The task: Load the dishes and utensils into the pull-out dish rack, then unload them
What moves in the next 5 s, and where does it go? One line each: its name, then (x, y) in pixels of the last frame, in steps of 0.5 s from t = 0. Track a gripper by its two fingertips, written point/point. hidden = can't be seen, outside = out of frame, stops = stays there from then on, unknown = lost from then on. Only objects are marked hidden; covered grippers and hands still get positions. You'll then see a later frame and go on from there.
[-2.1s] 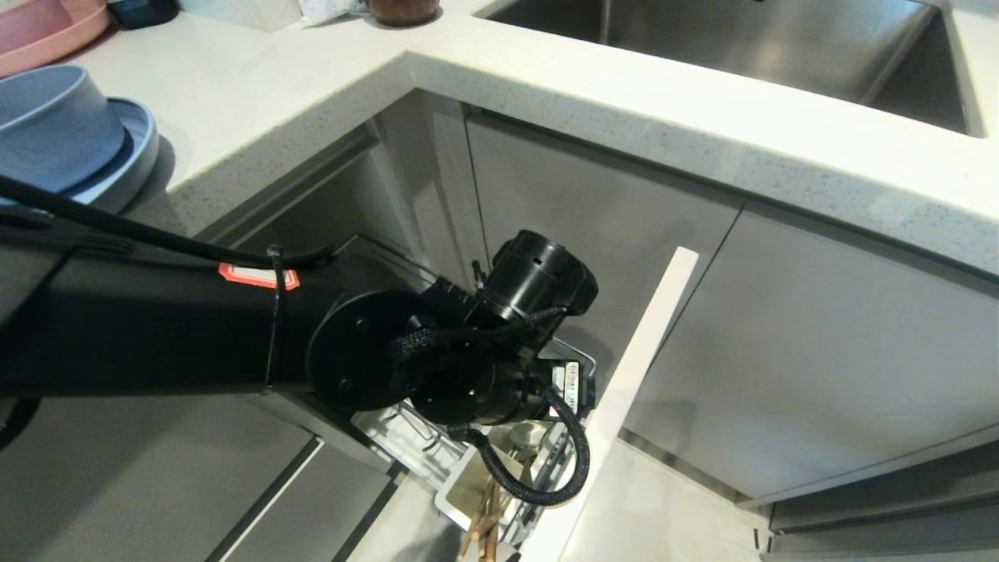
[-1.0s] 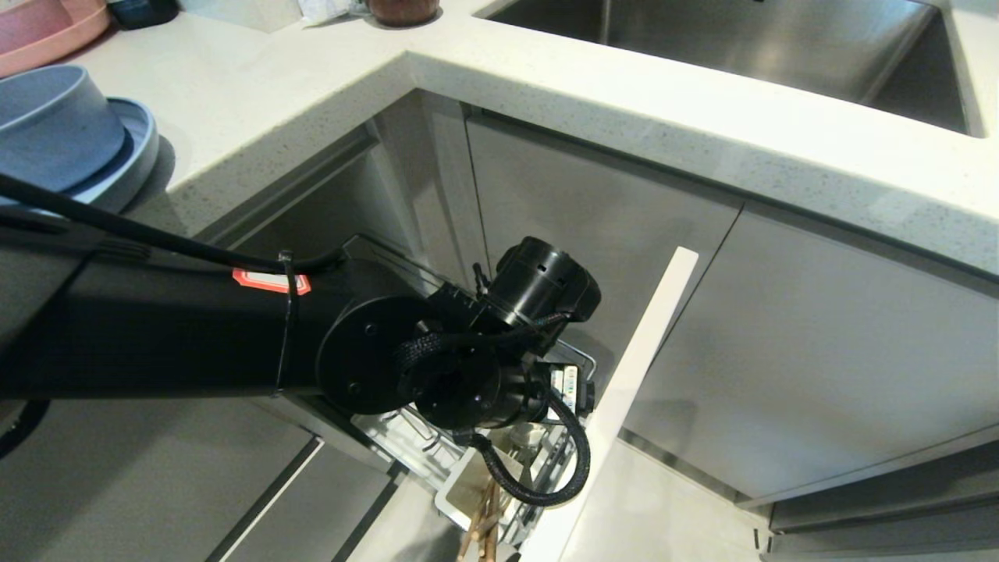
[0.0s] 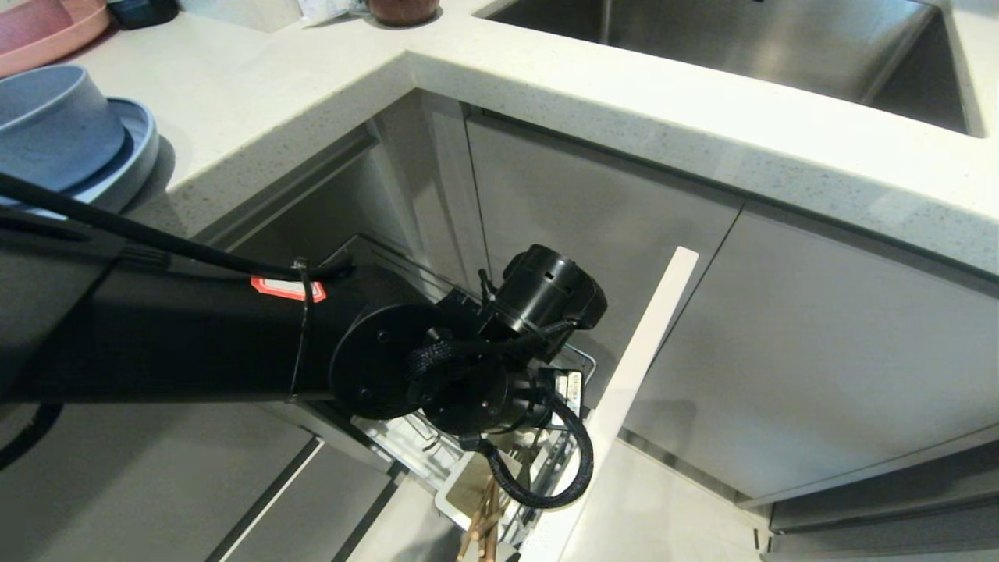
metal fork: (521, 450) (521, 450) (521, 450) (521, 450) (521, 450) (521, 450) (521, 450) (518, 448) (501, 441) stops
robot's left gripper: (530, 396)/(566, 401) (549, 400)/(550, 400) (538, 387)/(552, 388) (519, 389)/(581, 398) (524, 390)/(602, 397) (524, 392)/(605, 398) (557, 397)/(572, 398) (563, 397)/(566, 397) (540, 377)/(542, 377) (513, 345)/(514, 345) (501, 340)/(502, 340)

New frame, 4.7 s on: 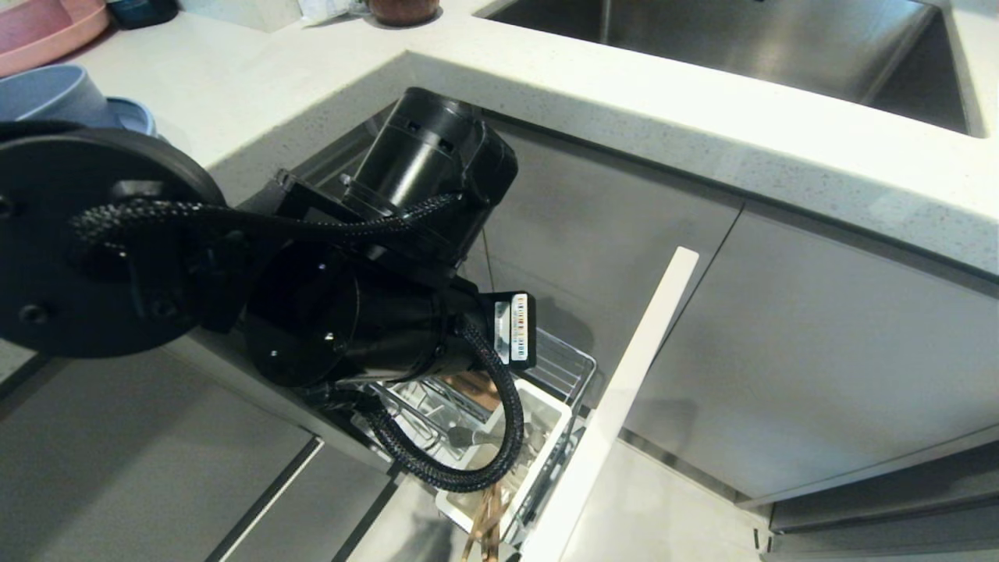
metal fork: (493, 440) (493, 440) (493, 440) (493, 440) (493, 440) (493, 440) (493, 440) (493, 440) (493, 440) (489, 437) (470, 405)
robot's left gripper: (506, 337)/(508, 337) (487, 339)/(489, 339) (433, 404)/(435, 403) (417, 453)/(462, 428) (425, 462)/(497, 422) (447, 452)/(524, 412) (448, 455)/(528, 414) (456, 451)/(523, 417) (491, 431)/(493, 430) (487, 431)/(490, 429) (470, 397)/(472, 396)

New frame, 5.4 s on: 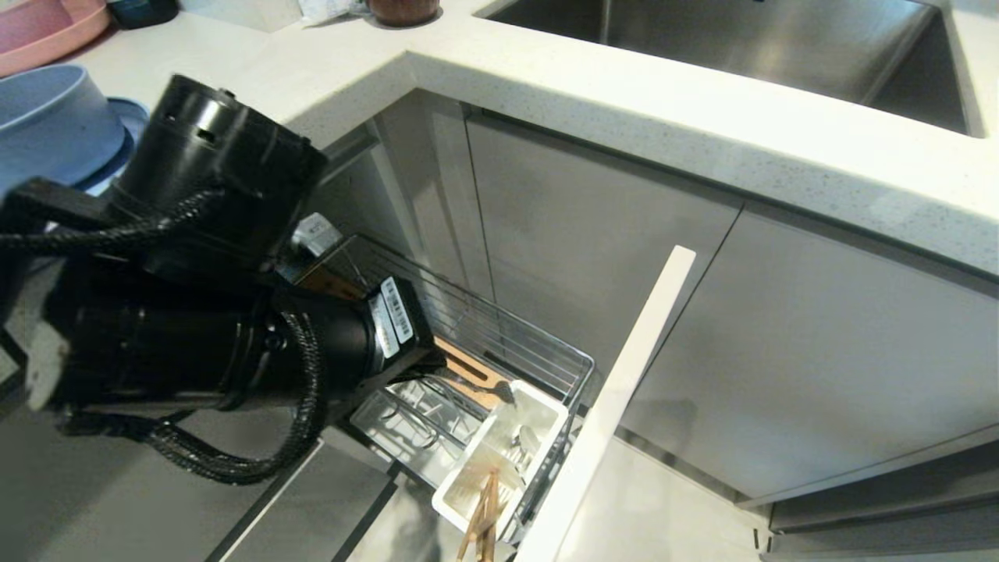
metal fork: (454, 379) (354, 308) (254, 236) (161, 169) hidden hidden hidden hidden hidden hidden hidden
robot's left gripper: (440, 364)/(443, 362) (389, 324)/(392, 322) (172, 141)/(173, 136) outside outside outside outside outside outside outside outside

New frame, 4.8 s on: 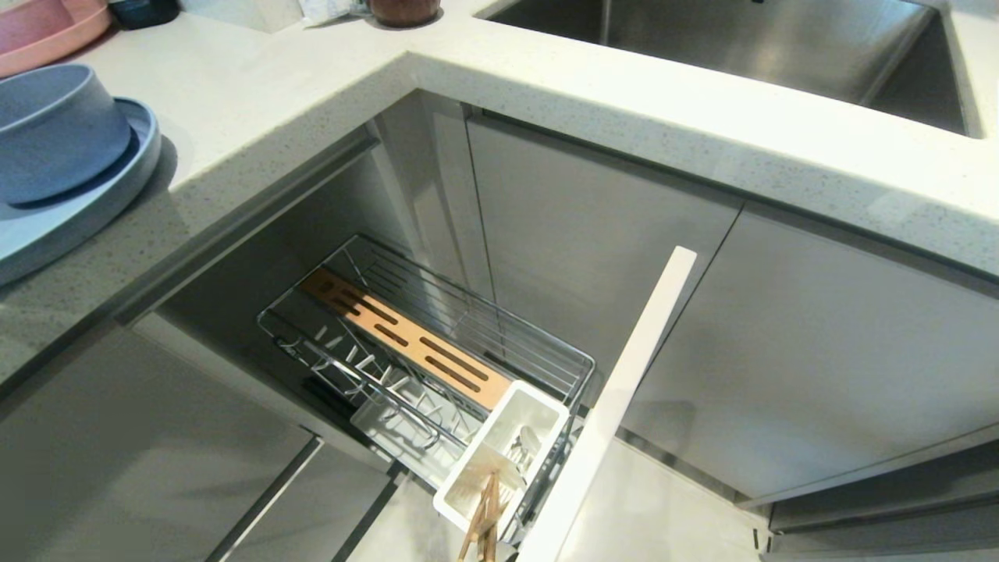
pull-out dish rack with grey front: (475, 397) (475, 397) (475, 397) (475, 397) (475, 397) (475, 397) (475, 397) (475, 397) (475, 397) (472, 395) (441, 376)
robot's left gripper: outside outside outside outside outside outside (538, 278)/(541, 276) (641, 443)/(644, 443) (643, 478)/(646, 479) (616, 479)/(619, 479) (572, 427)/(575, 427)

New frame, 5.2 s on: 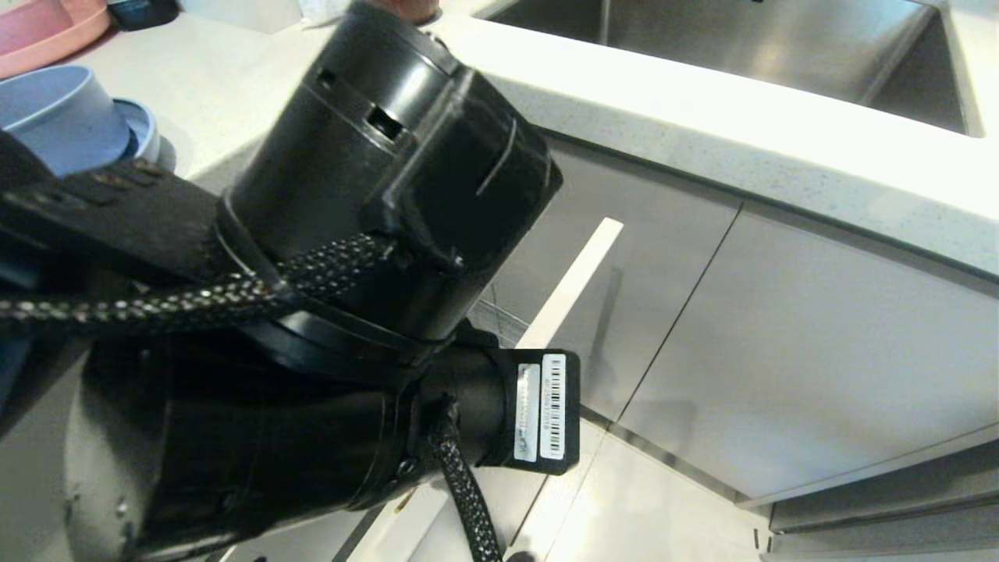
pull-out dish rack with grey front: (428, 368) (388, 348) (351, 328) (323, 311) (305, 302) stops
robot's left gripper: (539, 391)/(541, 391) (456, 337)/(458, 337) (348, 301)/(350, 302) (269, 271)/(271, 272) (273, 277)/(275, 277) (287, 222)/(289, 222) (66, 70)/(68, 70) outside outside outside outside

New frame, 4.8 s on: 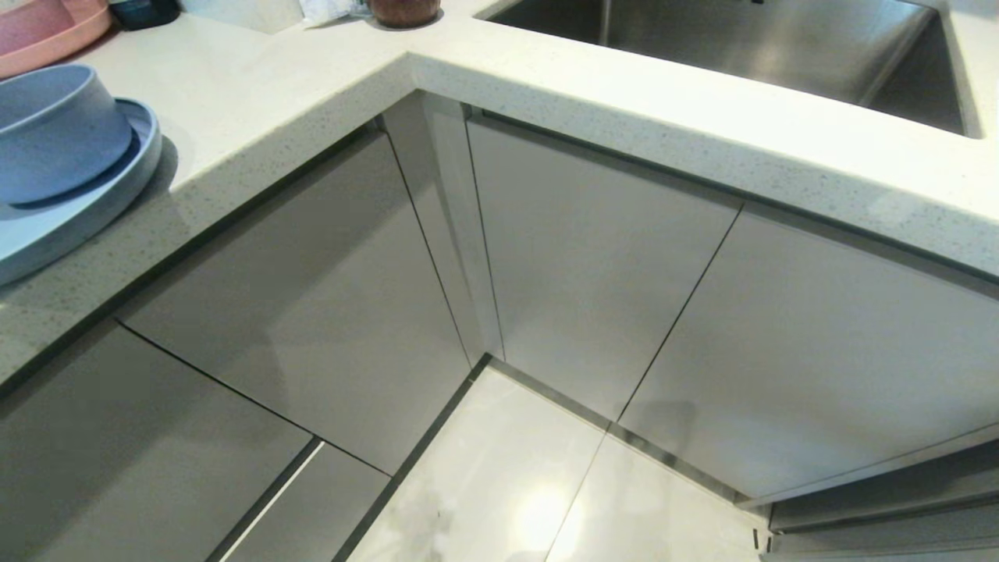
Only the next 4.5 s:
metal fork: hidden hidden hidden (30, 223) (107, 244) (169, 258) (215, 273) (239, 284) stops
pull-out dish rack with grey front: (303, 300) (304, 301) (315, 308) (352, 330) (369, 351) (386, 377) (398, 401) (406, 416) stops

